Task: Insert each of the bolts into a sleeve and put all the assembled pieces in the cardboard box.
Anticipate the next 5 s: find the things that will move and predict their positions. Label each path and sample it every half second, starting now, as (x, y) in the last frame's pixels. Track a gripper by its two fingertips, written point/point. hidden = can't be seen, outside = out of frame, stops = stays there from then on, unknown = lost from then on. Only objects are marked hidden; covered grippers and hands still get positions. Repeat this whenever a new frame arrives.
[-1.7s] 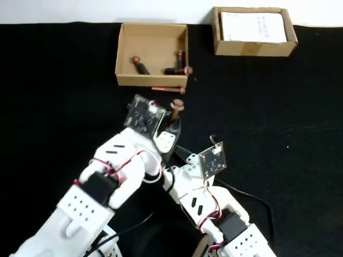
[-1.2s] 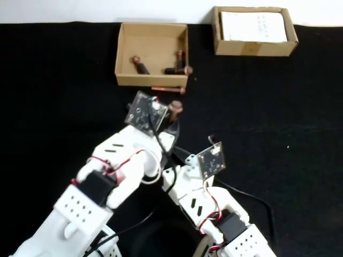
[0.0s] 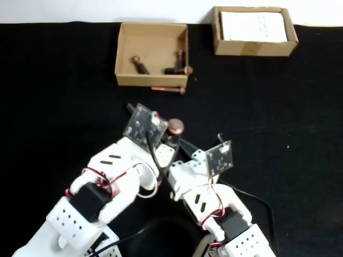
copper bolt: (170, 134) (167, 126) (164, 119) (118, 88) (98, 86) (98, 113) (98, 128) (98, 142) (97, 154) stops
left gripper: (167, 132)/(177, 135) (164, 123)/(174, 126) (161, 114)/(171, 117) (114, 79)/(125, 81) (93, 79)/(104, 80) (94, 111)/(102, 112) (94, 124)/(102, 125) (94, 137)/(102, 137) (94, 147)/(102, 148) stops
right gripper: (165, 141)/(172, 137) (167, 137)/(173, 134) (168, 134)/(174, 131) (167, 142)/(171, 141) (174, 140)/(178, 138) (183, 123)/(188, 120) (180, 132)/(187, 129) (177, 141)/(187, 137) (175, 148)/(187, 143) (176, 147)/(189, 142) (174, 151)/(187, 148)

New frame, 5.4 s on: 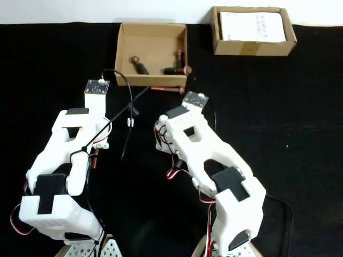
copper bolt: (96, 153) (96, 153) (96, 153) (96, 152) (97, 150) (89, 140) (99, 120) (130, 103) (155, 103) (167, 111) (165, 120)
black sleeve: (180, 162) (183, 163) (185, 164) (190, 165) (192, 165) (194, 156) (187, 139) (169, 137) (164, 141) (168, 141) hidden
left gripper: (93, 148)/(100, 149) (93, 148)/(100, 149) (93, 148)/(100, 149) (93, 145)/(101, 147) (94, 142)/(101, 143) (85, 132)/(93, 133) (95, 114)/(104, 115) (126, 96)/(136, 99) (152, 96)/(163, 98) (164, 105)/(174, 108) (162, 116)/(171, 118)
right gripper: (175, 154)/(188, 155) (178, 157)/(190, 158) (182, 159)/(192, 161) (187, 160)/(196, 163) (190, 160)/(197, 163) (192, 151)/(200, 152) (182, 139)/(192, 137) (162, 139)/(174, 134) (158, 143)/(169, 137) (162, 142)/(172, 138) (162, 142)/(171, 137)

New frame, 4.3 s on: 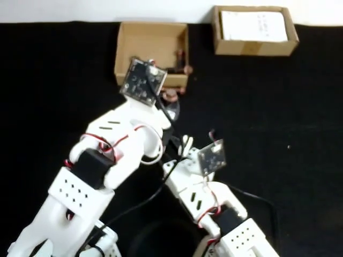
copper bolt: (167, 107) (166, 117) (165, 126) hidden hidden (169, 50) (161, 55) (149, 61) (145, 62) stops
black sleeve: (168, 141) hidden hidden hidden hidden (169, 54) (161, 58) (149, 64) (146, 65) stops
left gripper: (165, 101)/(175, 103) (163, 112)/(173, 114) (161, 122)/(170, 125) (153, 129)/(169, 135) (115, 135)/(131, 139) (77, 142)/(93, 144) (60, 143)/(76, 144) (56, 141)/(71, 141) (47, 143)/(61, 139) (48, 140)/(61, 137) (48, 140)/(61, 136)
right gripper: (162, 142)/(172, 138) (162, 142)/(172, 137) (162, 142)/(171, 137) (162, 142)/(171, 137) (162, 104)/(172, 100) (162, 66)/(173, 64) (160, 47)/(175, 44) (157, 49)/(176, 45) (149, 84)/(166, 80) (131, 115)/(146, 106) (130, 117)/(143, 107)

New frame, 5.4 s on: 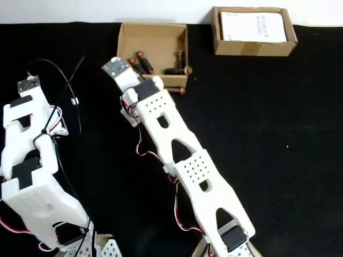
left gripper: (48, 140)/(61, 136) (48, 140)/(61, 136) (48, 140)/(61, 136) (48, 140)/(61, 136) (56, 136)/(69, 133) (98, 118)/(111, 119) (150, 103)/(164, 107) (158, 97)/(171, 98) (165, 93)/(178, 93) (169, 96)/(181, 97) (166, 99)/(178, 101)
right gripper: (132, 118)/(145, 109) (130, 123)/(143, 114) (135, 129)/(145, 122) (137, 131)/(144, 126) (153, 124)/(161, 120) (212, 105)/(220, 103) (265, 119)/(273, 121) (256, 131)/(264, 132) (250, 138)/(259, 139) stops

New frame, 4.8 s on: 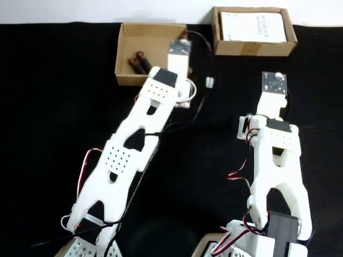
left gripper: (167, 100)/(179, 102) (165, 97)/(177, 100) (162, 94)/(175, 98) (165, 94)/(176, 94) (163, 108)/(175, 108) (162, 101)/(175, 100) (165, 100)/(177, 100) (167, 99)/(179, 99) (166, 98)/(177, 100) (160, 97)/(170, 103) (154, 97)/(162, 107)

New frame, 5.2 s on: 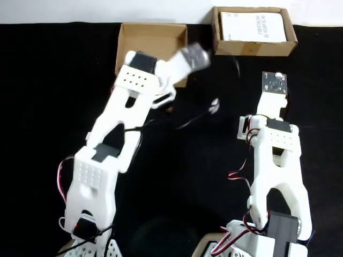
copper bolt: (156, 105) (156, 105) (156, 105) (156, 105) (155, 110) (140, 98) (123, 108) (106, 119) (107, 127) (107, 135) (108, 140)
black sleeve: hidden hidden hidden hidden hidden hidden hidden (182, 150) (176, 153) (169, 155) (166, 156)
left gripper: (151, 96)/(159, 108) (154, 97)/(157, 109) (157, 97)/(156, 110) (157, 100)/(155, 110) (158, 107)/(157, 112) (145, 95)/(145, 101) (122, 103)/(129, 107) (100, 111)/(113, 113) (102, 119)/(113, 121) (104, 128)/(112, 129) (105, 133)/(112, 134)
right gripper: (250, 138)/(259, 139) (249, 140)/(258, 141) (249, 141)/(257, 142) (249, 141)/(257, 142) (249, 141)/(257, 142) (252, 143)/(260, 145) (215, 152)/(225, 149) (177, 160)/(190, 154) (172, 161)/(183, 156) (168, 162)/(177, 157) (165, 163)/(173, 158)

